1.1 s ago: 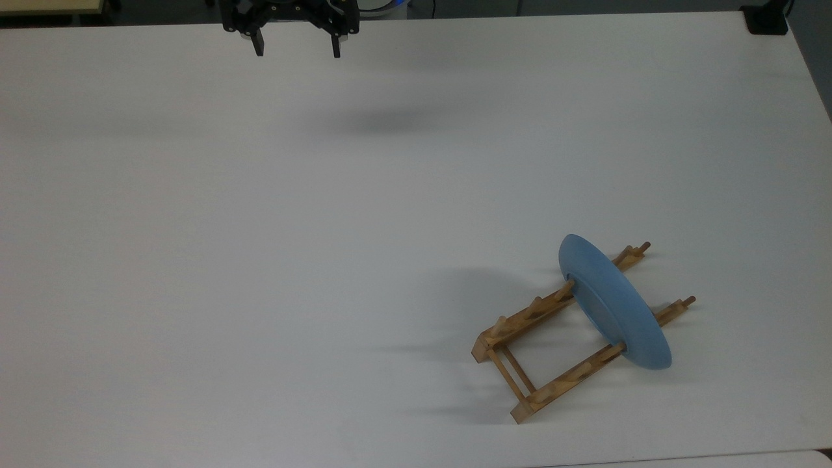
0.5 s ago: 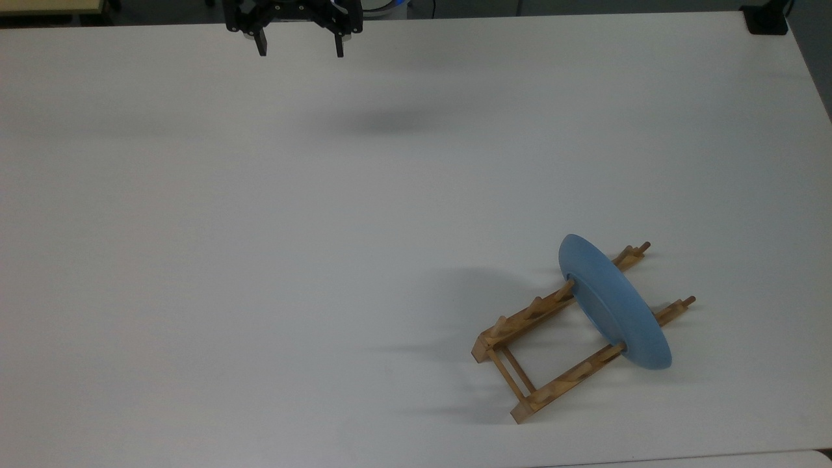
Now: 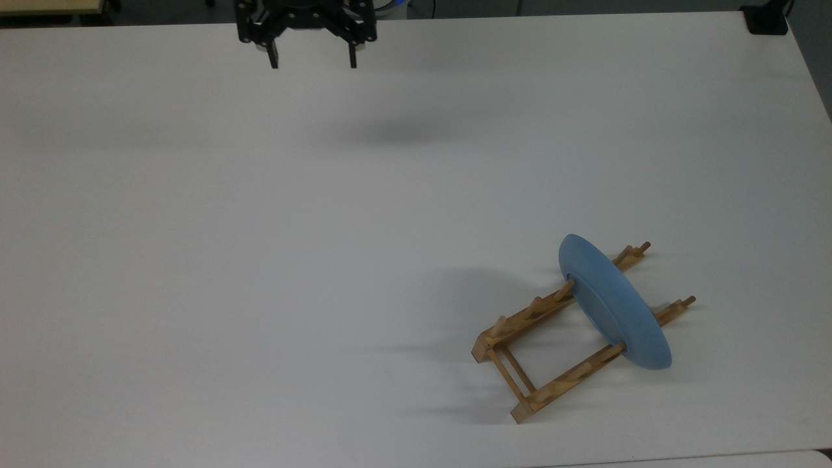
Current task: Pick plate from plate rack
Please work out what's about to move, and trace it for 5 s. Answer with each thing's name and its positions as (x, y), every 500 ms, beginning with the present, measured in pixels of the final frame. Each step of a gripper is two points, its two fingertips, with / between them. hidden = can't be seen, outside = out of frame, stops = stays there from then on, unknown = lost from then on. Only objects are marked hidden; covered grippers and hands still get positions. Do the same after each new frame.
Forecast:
gripper: (280, 63)/(351, 63) (364, 112)/(439, 118) (458, 161)/(529, 172) (522, 183)/(583, 205) (542, 206)/(601, 231) (551, 237)/(592, 253) (553, 248)/(581, 259) (565, 244)/(595, 255) (575, 247)/(587, 251) (574, 245)/(578, 247) (564, 241)/(567, 243)

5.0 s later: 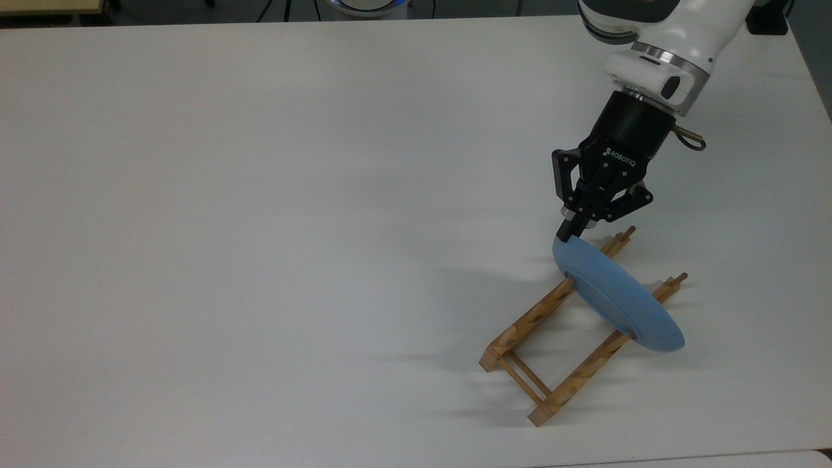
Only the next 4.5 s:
blue plate: (618, 294) (624, 282) (604, 270) (570, 258) (508, 204) (438, 136) (409, 108) (403, 138) stops
gripper: (564, 241)/(567, 243) (563, 227)/(567, 229) (561, 210)/(565, 212) (495, 215)/(500, 217) (428, 179)/(432, 180) (370, 143)/(373, 142) (362, 139)/(365, 137) (363, 175)/(365, 173) (343, 184)/(372, 157) (316, 113)/(383, 109)

